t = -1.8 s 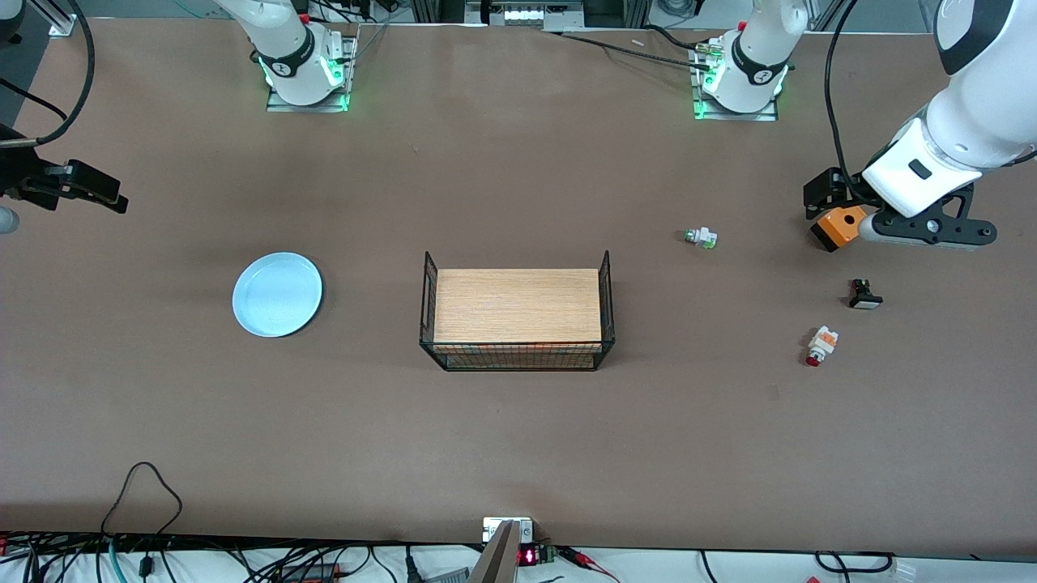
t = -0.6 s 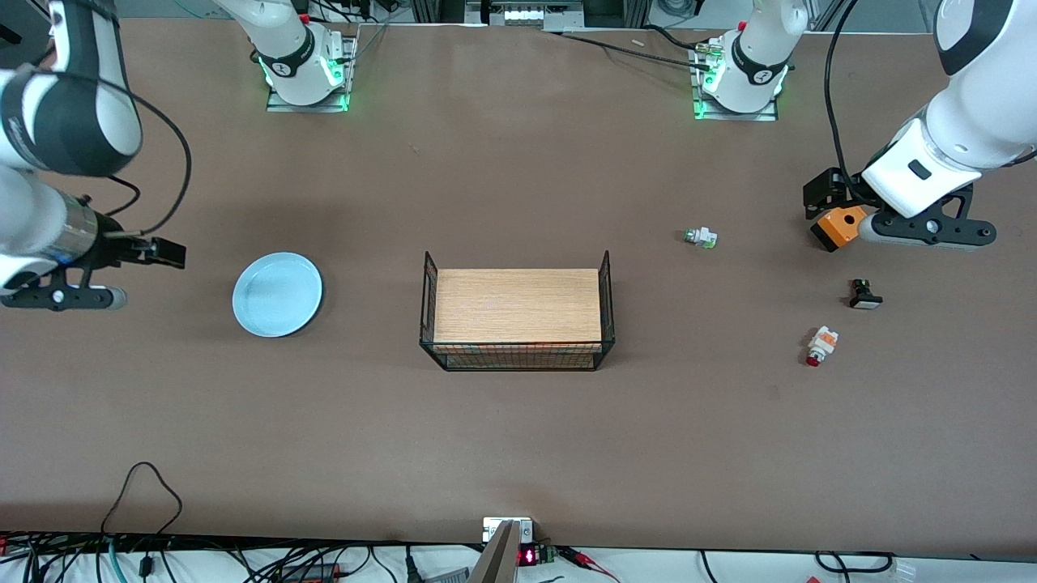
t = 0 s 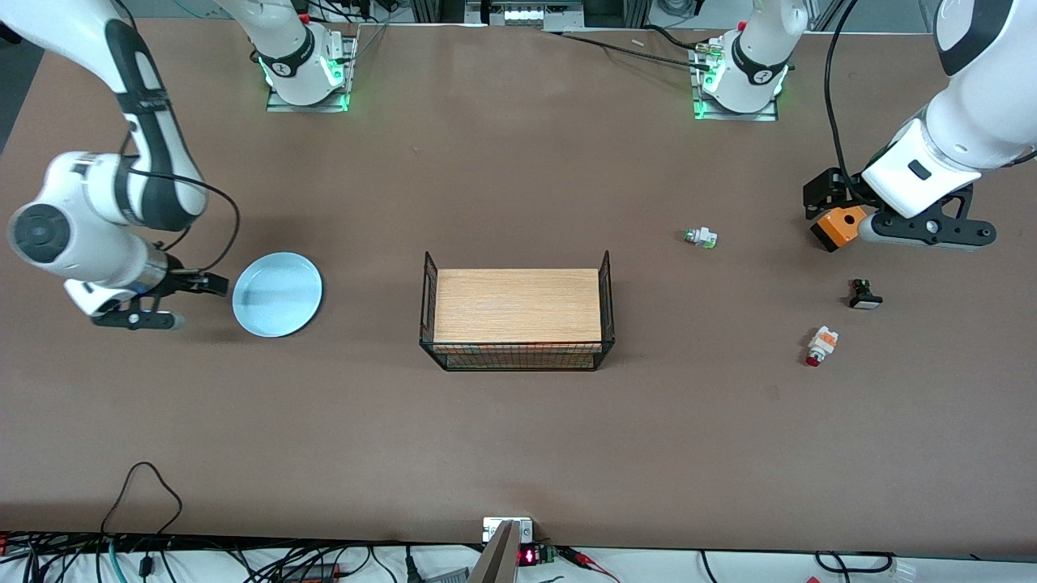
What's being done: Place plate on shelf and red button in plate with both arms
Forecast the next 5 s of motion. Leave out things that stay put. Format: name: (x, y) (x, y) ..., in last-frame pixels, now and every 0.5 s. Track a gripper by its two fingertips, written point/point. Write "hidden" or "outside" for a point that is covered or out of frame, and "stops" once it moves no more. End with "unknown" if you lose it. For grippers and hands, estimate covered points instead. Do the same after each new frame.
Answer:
light blue plate: (277, 295) (277, 295) (277, 295) (282, 288) (274, 274) (276, 258) (329, 245) (437, 243) (502, 274) (514, 287) (514, 294)
robot's right gripper: (175, 288)/(221, 291) (207, 290)/(249, 292) (228, 292)/(251, 293) (239, 288)/(242, 288) (222, 274)/(223, 274) (221, 254)/(222, 254) (273, 231)/(274, 231) (393, 208)/(394, 208) (464, 238)/(466, 239) (477, 252)/(478, 253) (476, 261)/(477, 262)

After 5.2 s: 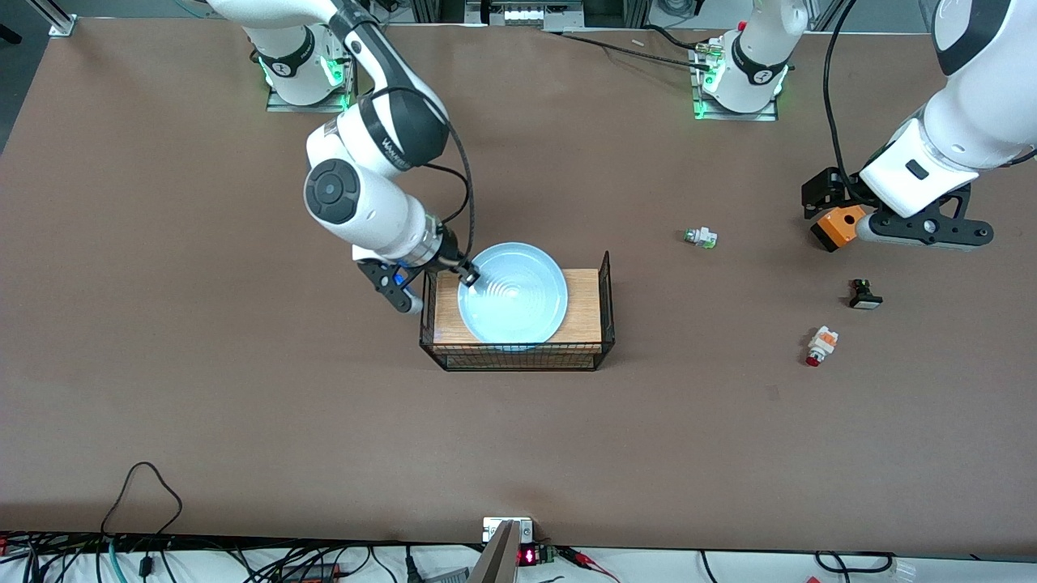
red button with white and orange body: (822, 345) (822, 345) (822, 345) hidden hidden hidden hidden (806, 317) (725, 278) (622, 239) (538, 259)
robot's left gripper: (807, 213)/(871, 220) (802, 220)/(864, 226) (785, 264)/(839, 273) (792, 312)/(838, 334) (798, 331)/(838, 356) (811, 341)/(827, 352) (811, 341)/(827, 352) (802, 310)/(819, 321) (718, 275)/(737, 283) (618, 235)/(637, 239) (523, 269)/(542, 272)
robot's right gripper: (468, 268)/(471, 270) (453, 263)/(475, 285) (401, 248)/(442, 273) (267, 266)/(320, 278) (137, 278)/(194, 283) (83, 257)/(145, 259) (88, 241)/(149, 243) stops

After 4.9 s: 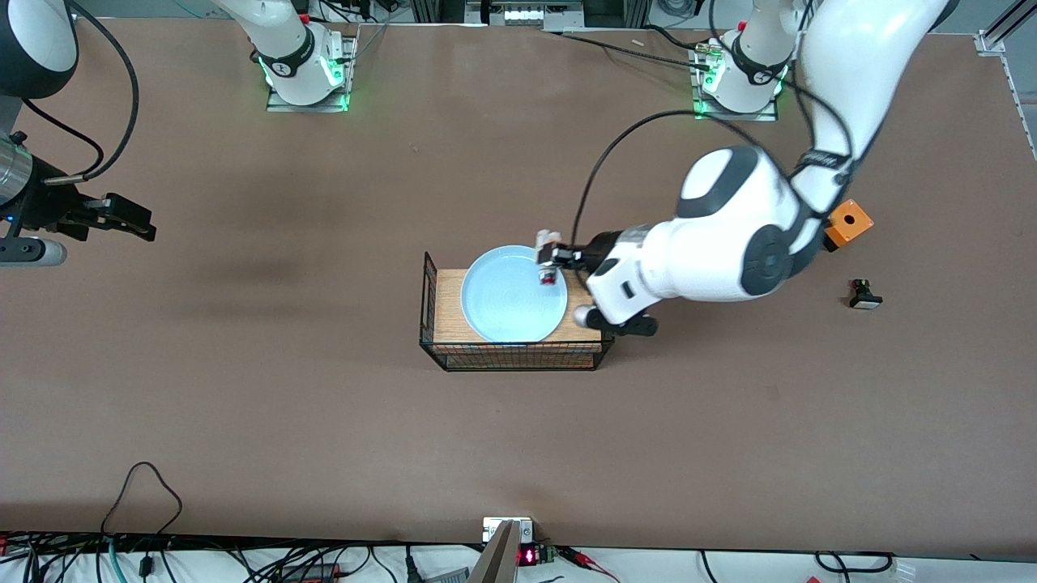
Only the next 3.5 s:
red button with white and orange body: (548, 256) (516, 265) (517, 272) stops
robot's left gripper: (539, 257)/(558, 261) (505, 266)/(524, 270) (506, 272)/(533, 277) (511, 255)/(560, 265) (622, 219)/(680, 227) (751, 240)/(813, 253) (823, 244)/(888, 256) (824, 222)/(887, 230)

